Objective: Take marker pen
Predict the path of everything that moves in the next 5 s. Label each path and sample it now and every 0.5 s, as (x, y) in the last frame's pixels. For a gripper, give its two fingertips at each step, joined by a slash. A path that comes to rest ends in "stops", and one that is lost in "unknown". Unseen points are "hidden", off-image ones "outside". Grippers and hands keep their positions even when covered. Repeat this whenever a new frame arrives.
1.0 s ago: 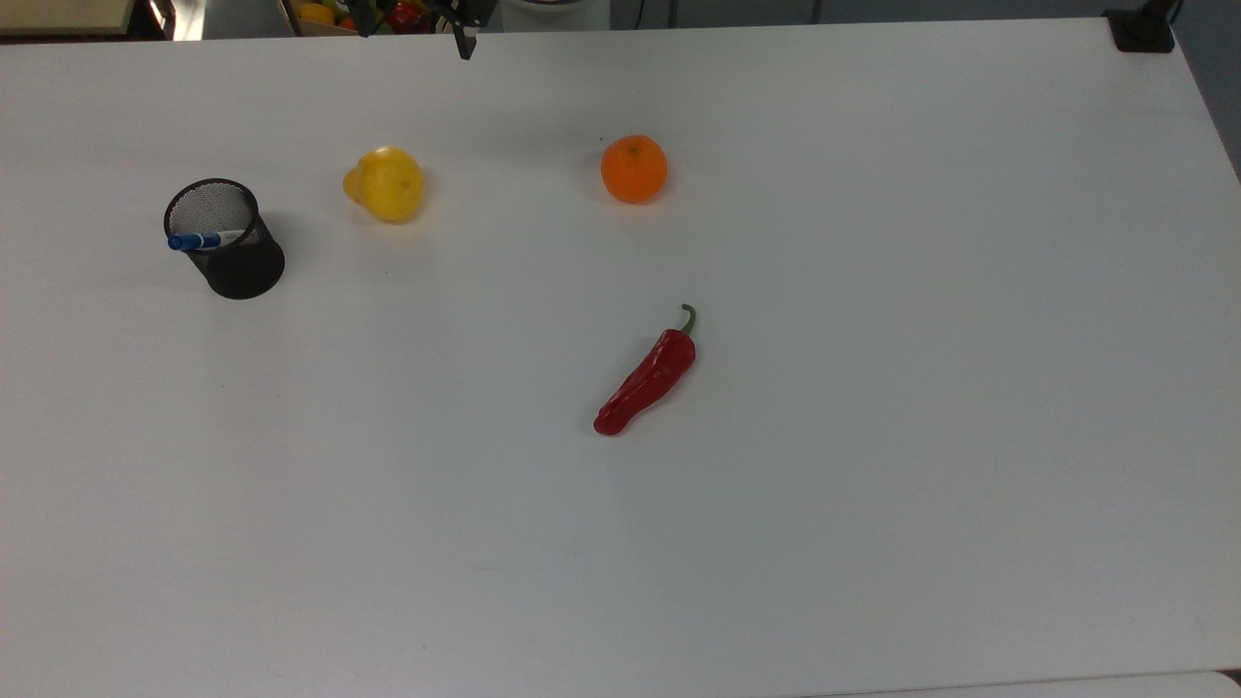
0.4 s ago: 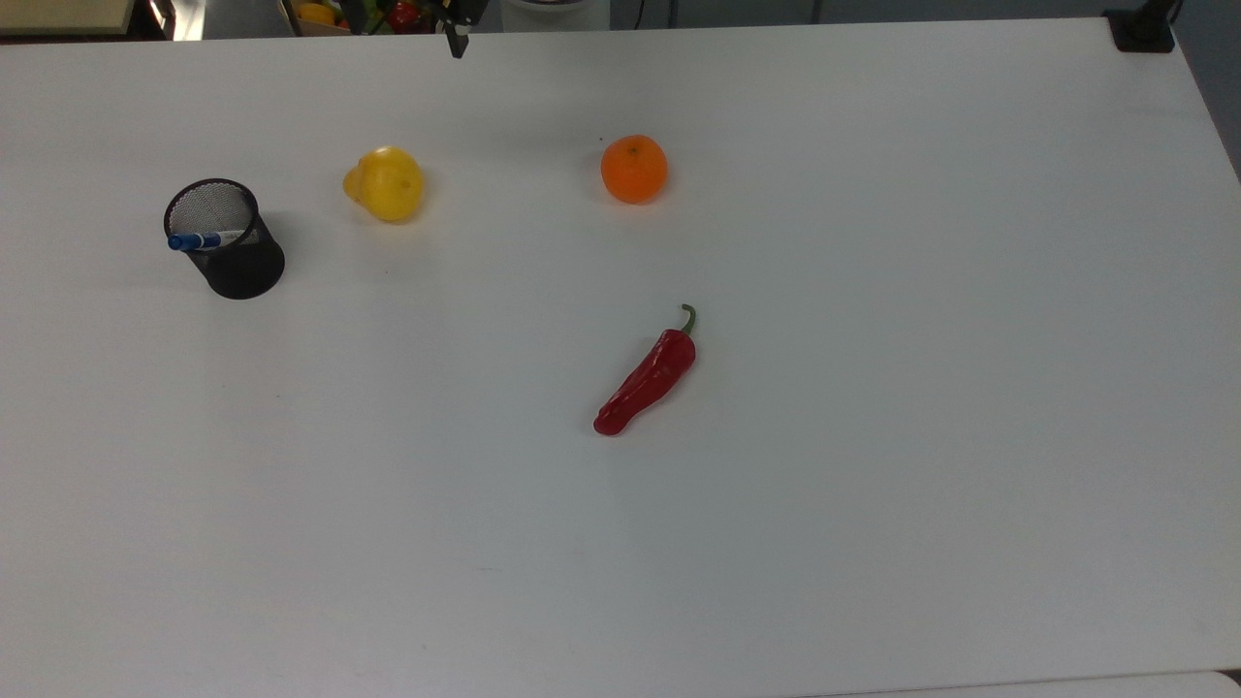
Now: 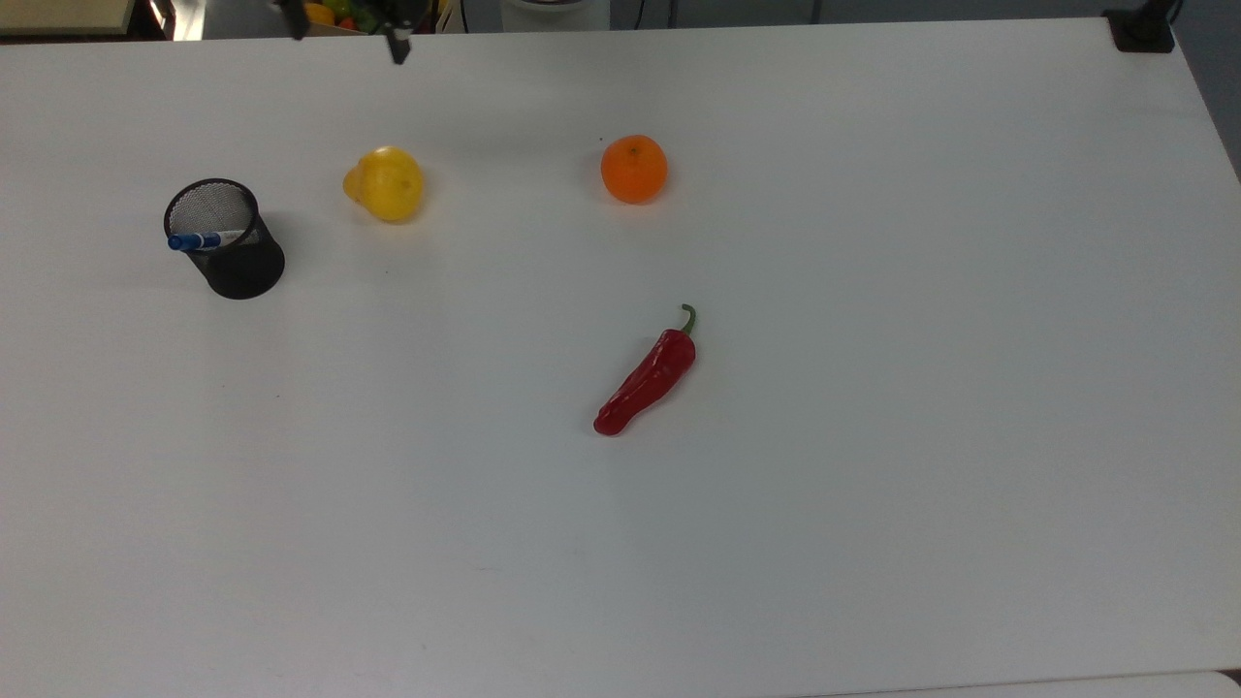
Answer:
blue and white marker pen: (219, 239) (219, 239) (219, 239) (219, 239) (219, 239) (218, 239) (213, 242) (154, 224) (195, 177) (308, 162) (413, 195)
gripper: (304, 36)/(396, 58) (188, 107)/(279, 130) (161, 192)/(240, 220) (146, 217)/(188, 235) (152, 228)/(191, 246) (159, 237)/(187, 250) (161, 245)/(176, 252) (81, 217)/(96, 224) (103, 161)/(118, 167) (250, 153)/(266, 157) (380, 215)/(397, 219)

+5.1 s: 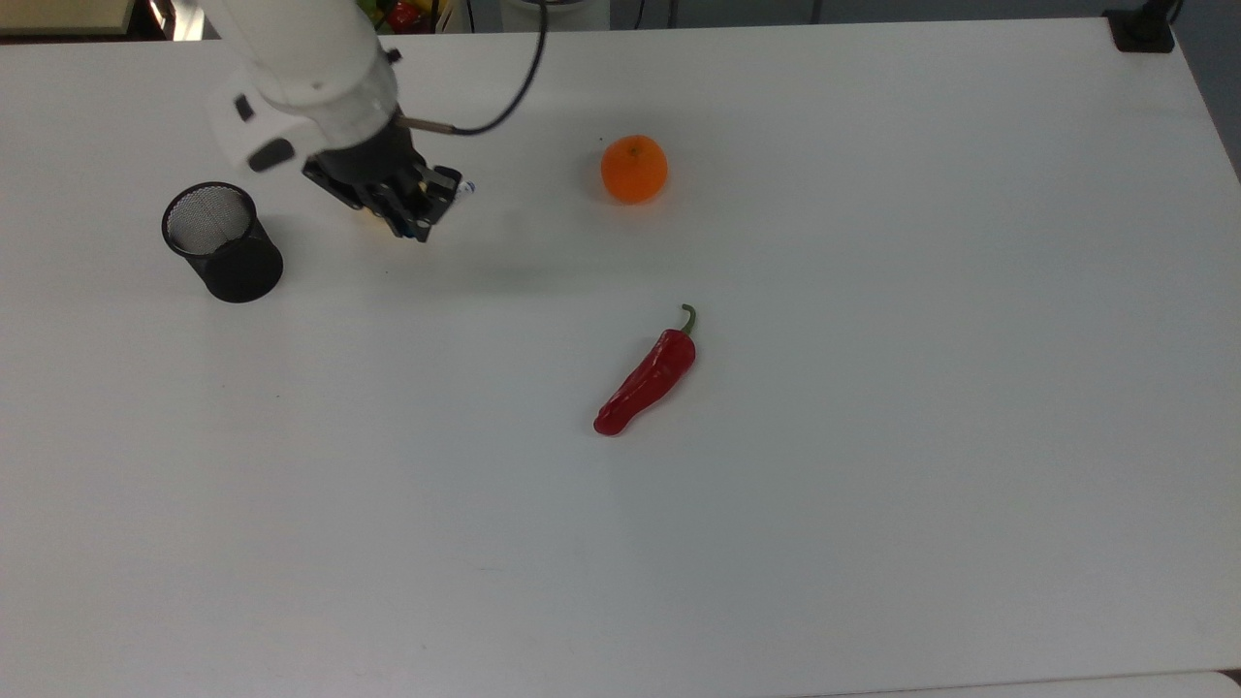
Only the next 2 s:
blue and white marker pen: (438, 209) (478, 224) (478, 264) (489, 264) (504, 264)
gripper: (406, 230)/(423, 233) (460, 265)/(479, 268) (467, 279)/(502, 286) (430, 264)/(510, 282) (370, 175)/(461, 199)

